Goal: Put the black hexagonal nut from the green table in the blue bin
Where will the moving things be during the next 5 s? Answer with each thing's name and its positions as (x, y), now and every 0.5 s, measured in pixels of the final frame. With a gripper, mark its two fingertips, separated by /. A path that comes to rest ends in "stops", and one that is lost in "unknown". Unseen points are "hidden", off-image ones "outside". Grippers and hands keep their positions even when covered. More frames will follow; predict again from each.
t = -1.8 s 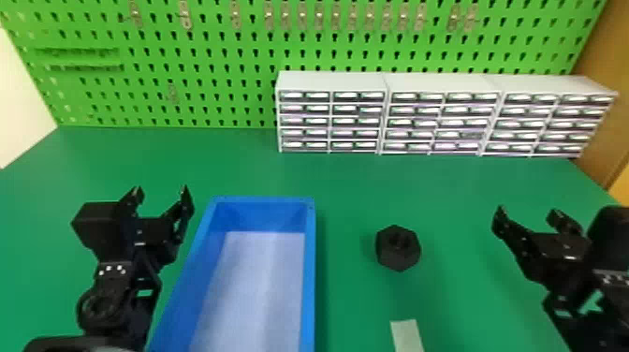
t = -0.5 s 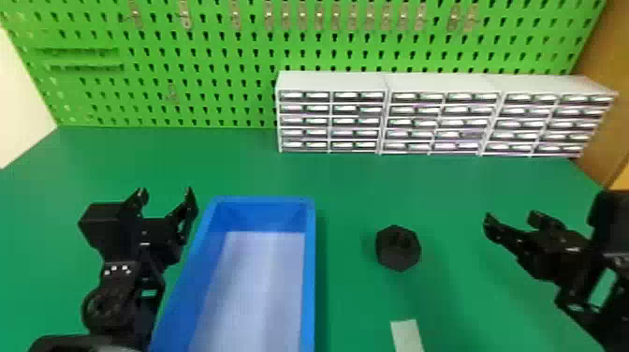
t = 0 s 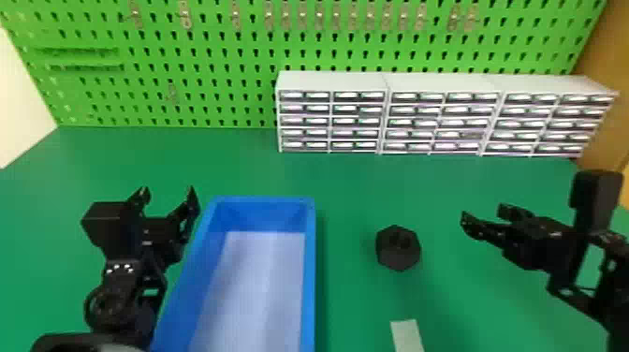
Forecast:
robot's left gripper: (148, 189)/(189, 188) (148, 189)/(190, 188) (149, 188)/(191, 187) (151, 187)/(192, 187) (151, 187)/(192, 186) (151, 187)/(192, 186) (151, 186)/(192, 186) (153, 186)/(194, 185) (155, 185)/(196, 184) (157, 183)/(198, 183) (159, 181)/(200, 181)
robot's right gripper: (462, 214)/(496, 207) (446, 220)/(476, 210) (440, 225)/(468, 215) (438, 228)/(464, 217) (436, 230)/(463, 219) (434, 233)/(460, 222) (427, 232)/(452, 220) (429, 221)/(454, 211) (417, 217)/(441, 206) (409, 218)/(432, 207) (405, 220)/(427, 209)

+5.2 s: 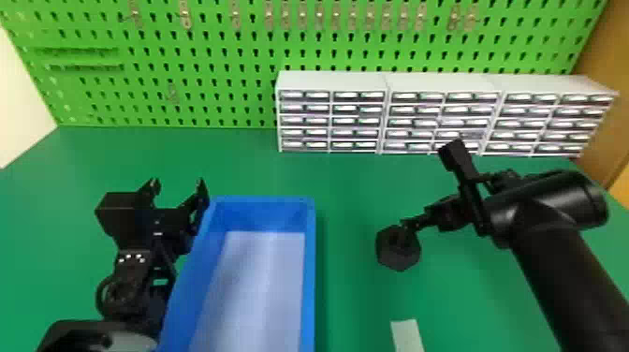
black hexagonal nut: (398, 248) (398, 248) (399, 248) (403, 253) (414, 264) (416, 259) (422, 250) (429, 233) (430, 201) (438, 160) (437, 135)
robot's right gripper: (401, 225)/(423, 213) (397, 238)/(417, 226) (402, 241)/(423, 229) (405, 246)/(426, 233) (413, 263)/(430, 252) (417, 263)/(425, 258) (422, 248)/(430, 245) (431, 234)/(439, 231) (429, 198)/(437, 196) (440, 154)/(449, 153) (446, 128)/(456, 127)

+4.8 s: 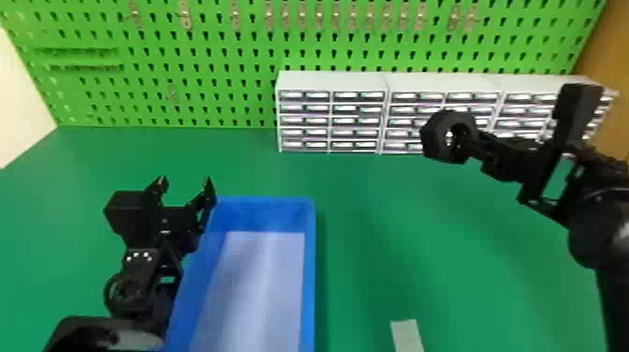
black hexagonal nut: (449, 137) (419, 134) (369, 147) (319, 171) (269, 194) (237, 220) (233, 248) (240, 247) (246, 239) stops
robot's left gripper: (167, 179)/(207, 179) (159, 175)/(200, 175) (140, 171)/(183, 169) (138, 171)/(181, 169) (135, 169)/(178, 167) (133, 168)/(176, 166) (130, 168)/(174, 166) (131, 168)/(174, 166) (132, 167)/(175, 165) (134, 169)/(177, 167) (135, 172)/(178, 170)
robot's right gripper: (451, 132)/(462, 131) (419, 129)/(429, 128) (369, 142)/(379, 140) (315, 156)/(324, 152) (271, 177)/(281, 171) (228, 216)/(239, 209) (211, 239)/(230, 225) (219, 242)/(255, 217) (273, 194)/(308, 179) (329, 134)/(368, 128) (403, 125)/(447, 127)

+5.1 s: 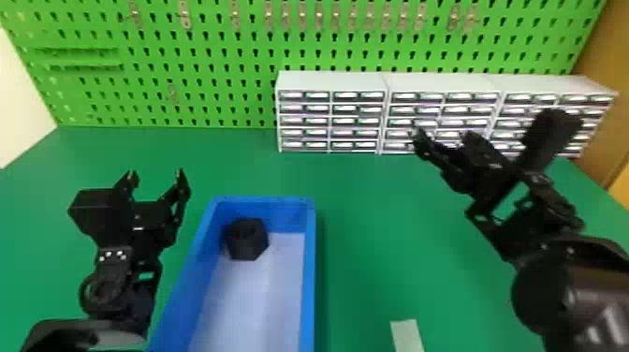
robot's left gripper: (135, 173)/(178, 171) (139, 179)/(181, 177) (141, 182)/(184, 179) (149, 184)/(191, 182) (153, 182)/(195, 180) stops
robot's right gripper: (418, 130)/(463, 132) (458, 168)/(511, 170) (455, 189)/(515, 192) (443, 193)/(504, 195) (440, 196)/(500, 198) (441, 196)/(501, 198) (440, 194)/(499, 197) (440, 196)/(500, 198) stops

